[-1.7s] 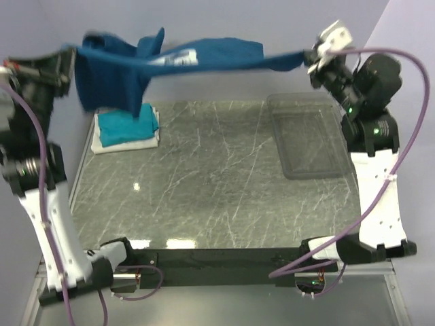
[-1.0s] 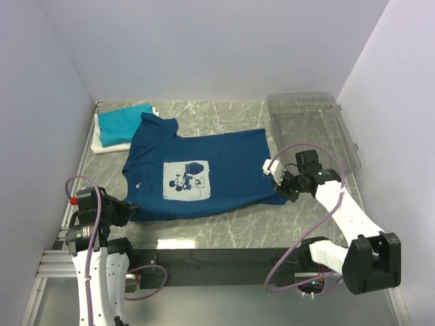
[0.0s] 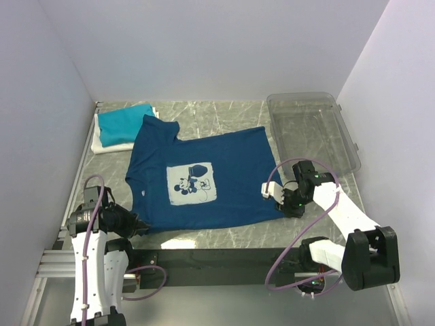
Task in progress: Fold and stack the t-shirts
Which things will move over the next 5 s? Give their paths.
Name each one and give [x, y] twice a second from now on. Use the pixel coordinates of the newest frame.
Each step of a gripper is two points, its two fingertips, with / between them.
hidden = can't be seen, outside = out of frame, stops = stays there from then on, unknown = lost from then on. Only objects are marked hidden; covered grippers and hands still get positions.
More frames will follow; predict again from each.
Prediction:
robot's left gripper: [148, 226]/[149, 225] [129, 190]/[138, 175] [123, 133]/[134, 124] [131, 113]/[142, 107] [137, 116]/[146, 110] [143, 117]/[149, 114] [145, 117]/[147, 116] [146, 118]/[146, 118] [142, 109]/[142, 109] [142, 109]/[142, 109] [143, 114]/[143, 114]
robot's right gripper: [286, 217]/[286, 211] [270, 187]/[273, 176] [245, 143]/[250, 138] [242, 141]/[248, 137] [240, 145]/[246, 142] [242, 145]/[248, 142] [242, 141]/[248, 138] [248, 128]/[254, 126] [255, 126]/[261, 122] [257, 133]/[262, 128] [258, 130]/[262, 125]

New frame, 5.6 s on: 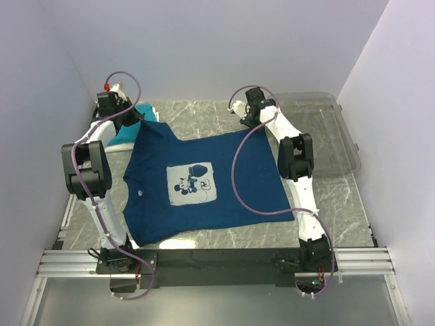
dark blue printed t-shirt: [198, 184] [198, 184] [198, 184] [198, 183] [198, 181] [198, 184] [199, 187] [201, 191] stops
robot's left gripper: [144, 117]/[144, 117] [143, 114]/[143, 114] [141, 112]/[141, 112] [139, 104]/[139, 104] [139, 109]/[139, 109] [139, 118]/[139, 118] [137, 126]/[137, 126] [138, 144]/[138, 144] [138, 150]/[138, 150] [139, 159]/[139, 159] [139, 161]/[139, 161]
robot's right gripper: [258, 131]/[260, 127] [257, 131]/[257, 131] [254, 133]/[254, 133] [257, 118]/[257, 118] [260, 128]/[260, 128] [263, 134]/[263, 134] [267, 138]/[267, 138] [269, 144]/[269, 144] [271, 151]/[271, 151] [271, 155]/[271, 155] [271, 160]/[271, 160]

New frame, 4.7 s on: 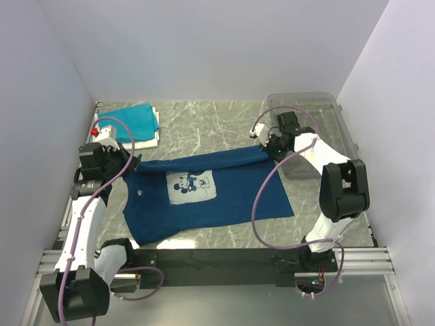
robot's left gripper: [139, 159]/[139, 159] [139, 163]/[139, 163] [139, 164]/[139, 164] [136, 165]/[144, 163] [134, 164]/[146, 159] [122, 164]/[134, 155] [140, 174]/[148, 168] [148, 168]/[155, 165] [151, 172]/[157, 169] [149, 173]/[155, 170] [152, 172]/[152, 171]
robot's right gripper: [271, 158]/[271, 158] [272, 161]/[272, 161] [272, 161]/[272, 161] [270, 165]/[273, 159] [245, 169]/[247, 161] [168, 168]/[171, 162] [191, 161]/[194, 155] [213, 166]/[216, 160] [216, 164]/[219, 158] stops

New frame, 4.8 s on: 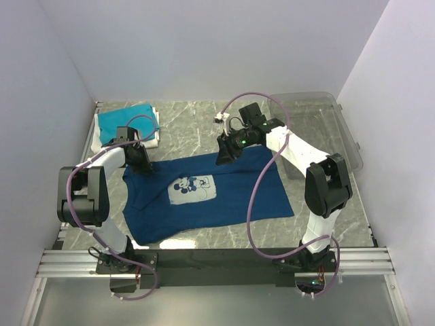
robot's left gripper: [151, 172]/[153, 171] [152, 169]/[152, 169] [159, 178]/[159, 178] [164, 187]/[164, 187] [167, 197]/[169, 196] [153, 190]/[163, 183] [135, 190]/[145, 175] [129, 198]/[139, 182] [129, 200]/[138, 185] stops
robot's right gripper: [216, 163]/[220, 158] [217, 162]/[221, 157] [218, 161]/[222, 155] [219, 162]/[223, 157] [219, 163]/[223, 158] [215, 169]/[218, 163] [179, 204]/[185, 201] [170, 203]/[179, 204] [173, 202]/[176, 203] [179, 204]/[179, 204] [179, 202]/[180, 202]

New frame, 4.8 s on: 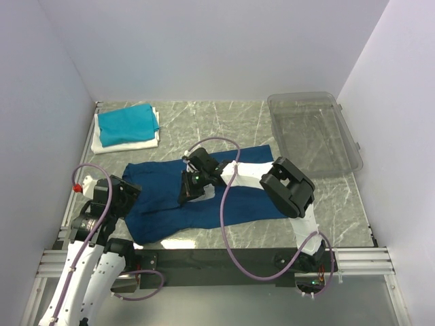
dark blue printed t-shirt: [203, 193] [203, 193] [203, 193] [203, 193] [203, 193] [203, 193] [192, 188] [190, 187] [190, 187] [190, 185] [190, 181]
robot's left gripper: [130, 202]/[139, 187] [131, 201]/[140, 187] [129, 186]/[137, 173] [120, 168]/[128, 160] [124, 171]/[133, 165] [129, 168]/[129, 168] [118, 157]/[118, 157] [117, 159]/[117, 159] [116, 161]/[116, 161] [116, 162]/[116, 162] [114, 156]/[114, 156]
robot's right gripper: [179, 202]/[179, 202] [181, 203]/[186, 203] [207, 166]/[212, 160] [226, 158]/[231, 152] [227, 158]/[232, 152] [230, 158]/[235, 153] [236, 149]/[243, 144] [249, 145]/[258, 139] [252, 151]/[259, 144] [253, 146]/[254, 145] [254, 143]/[254, 143]

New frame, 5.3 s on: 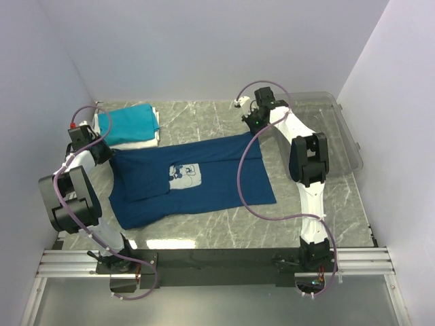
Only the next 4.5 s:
dark blue printed t-shirt: [190, 179] [189, 167] stops
robot's left gripper: [113, 153]/[113, 153] [111, 146]/[111, 146] [97, 138]/[109, 128] [87, 159]/[103, 141] [110, 193]/[121, 175] [112, 201]/[120, 182] [95, 197]/[100, 177] [98, 191]/[106, 172] [112, 186]/[121, 171] [103, 186]/[111, 169]
robot's right gripper: [253, 134]/[253, 134] [252, 119]/[252, 119] [249, 118]/[255, 112] [217, 183]/[214, 171] [198, 201]/[195, 191] [164, 211]/[163, 201] [154, 214]/[155, 204] [154, 207]/[154, 207] [151, 201]/[153, 193] [149, 208]/[150, 203]

